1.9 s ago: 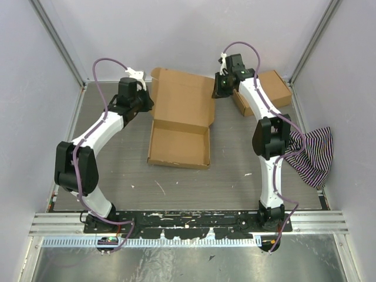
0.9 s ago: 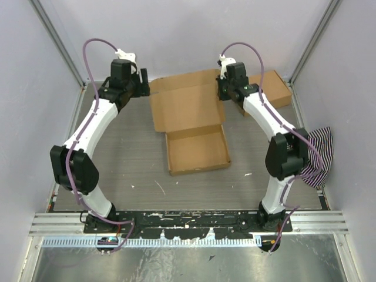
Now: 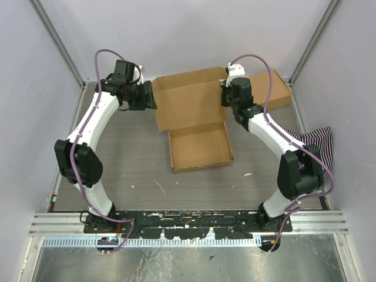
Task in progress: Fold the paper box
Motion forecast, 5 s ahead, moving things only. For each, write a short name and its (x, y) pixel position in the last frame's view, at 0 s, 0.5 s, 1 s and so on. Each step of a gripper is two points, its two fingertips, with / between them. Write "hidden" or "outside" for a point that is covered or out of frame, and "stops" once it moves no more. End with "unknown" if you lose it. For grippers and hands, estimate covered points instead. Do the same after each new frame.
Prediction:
brown cardboard box: (194, 119) (192, 119) (189, 120) (187, 120) (185, 112) (186, 113) (188, 109) (188, 104) (187, 105) (185, 114) (183, 121)
robot's left gripper: (145, 109)/(156, 107) (146, 104)/(156, 103) (149, 99)/(156, 98) (153, 98)/(153, 98) (150, 91)/(150, 91) (154, 91)/(154, 91) (158, 86)/(158, 86) (159, 78)/(159, 78) (159, 88)/(159, 88) (157, 97)/(158, 97) (156, 104)/(156, 104)
robot's right gripper: (222, 94)/(223, 94) (221, 95)/(221, 95) (218, 96)/(218, 96) (214, 90)/(219, 89) (216, 93)/(227, 91) (217, 89)/(221, 88) (217, 91)/(217, 91) (216, 84)/(216, 84) (214, 88)/(215, 88) (213, 96)/(213, 96) (208, 107)/(213, 107)

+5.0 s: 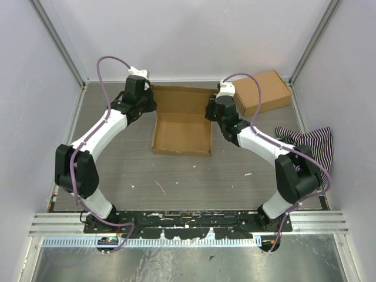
brown cardboard box: (183, 121) (180, 128) (180, 129) (178, 130) (175, 132) (175, 131) (175, 130) stops
robot's left gripper: (156, 105)/(156, 105) (153, 111)/(153, 111) (150, 121)/(150, 121) (149, 126)/(149, 126) (145, 122)/(149, 122) (133, 118)/(142, 118) stops
robot's right gripper: (206, 108)/(212, 109) (209, 118)/(220, 116) (224, 121)/(233, 121) (217, 127)/(220, 127) (208, 123)/(212, 123) (212, 116)/(224, 116) (207, 119)/(220, 118) (204, 121)/(218, 118) (207, 127)/(219, 124) (203, 131)/(215, 128) (201, 127)/(211, 126)

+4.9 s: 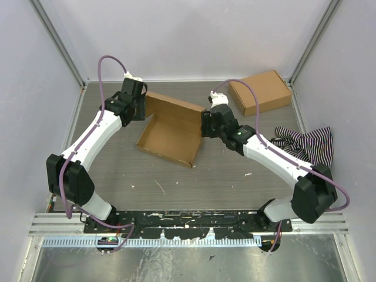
brown cardboard box: (173, 129) (174, 125) (178, 122) (182, 116) (182, 110) (182, 108) (180, 108) (181, 109) (179, 109) (182, 105) (178, 118)
robot's left gripper: (132, 115)/(141, 115) (131, 115)/(140, 115) (128, 111)/(142, 111) (135, 105)/(147, 105) (140, 98)/(151, 98) (142, 93)/(151, 93) (148, 91)/(148, 91) (151, 95)/(151, 95) (149, 93)/(149, 93) (153, 92)/(153, 92) (148, 111)/(155, 111)
robot's right gripper: (202, 128)/(212, 127) (206, 121)/(207, 121) (210, 108)/(210, 108) (212, 97)/(213, 97) (214, 97)/(214, 97) (212, 97)/(213, 97) (210, 94)/(210, 94) (207, 94)/(207, 94) (203, 92)/(204, 92) (206, 89)/(206, 89) (202, 111)/(210, 110)

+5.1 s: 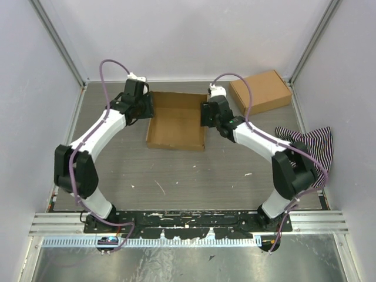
brown cardboard box: (177, 121) (176, 130) (177, 132) (177, 130) (183, 118) stops
robot's left gripper: (144, 114)/(153, 113) (124, 124)/(136, 123) (143, 127)/(154, 126) (147, 136)/(156, 135) (155, 120)/(163, 119) (148, 114)/(159, 113) (140, 123)/(153, 120) (142, 129)/(154, 128) (146, 129)/(158, 127) (150, 131)/(161, 130) (154, 134)/(163, 133)
robot's right gripper: (203, 118)/(214, 117) (220, 117)/(234, 116) (202, 129)/(214, 129) (195, 134)/(205, 134) (201, 116)/(210, 117) (205, 105)/(218, 106) (203, 124)/(220, 126) (199, 126)/(215, 127) (195, 128)/(212, 128) (195, 130)/(211, 130) (196, 133)/(210, 133)

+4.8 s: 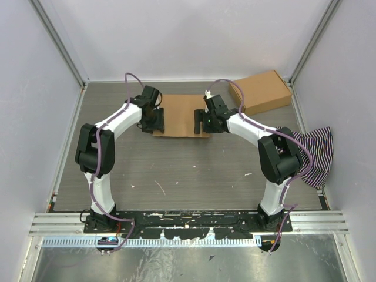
brown cardboard box: (183, 116) (183, 118) (183, 119) (184, 122) (184, 124) (185, 126) (185, 125) (185, 123) stops
robot's left gripper: (153, 133)/(163, 132) (155, 135)/(161, 135) (154, 136)/(160, 136) (154, 141)/(160, 141) (155, 143)/(160, 142) (157, 146)/(161, 146) (159, 145)/(162, 144) stops
robot's right gripper: (195, 132)/(210, 132) (200, 135)/(211, 135) (201, 129)/(212, 130) (201, 135)/(212, 137) (202, 137)/(212, 140) (202, 138)/(213, 141) (202, 134)/(214, 137) (204, 129)/(215, 133) stops

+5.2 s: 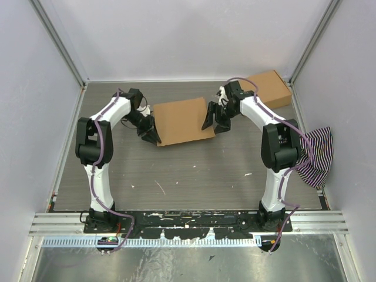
robot's left gripper: (158, 144)/(161, 143) (151, 141)/(155, 140) (148, 125)/(153, 123) (182, 106)/(184, 105) (186, 116)/(188, 115) (189, 120)/(190, 119) (191, 123)/(192, 123) (189, 127)/(193, 126) (177, 120)/(183, 119) (170, 123)/(174, 122) (169, 126)/(174, 124)
robot's right gripper: (202, 129)/(213, 133) (200, 134)/(211, 137) (207, 131)/(219, 131) (204, 150)/(204, 150) (198, 139)/(198, 139) (193, 134)/(193, 134) (185, 134)/(185, 134) (170, 139)/(170, 139) (163, 144)/(163, 144) (162, 145)/(162, 145) (164, 143)/(164, 143)

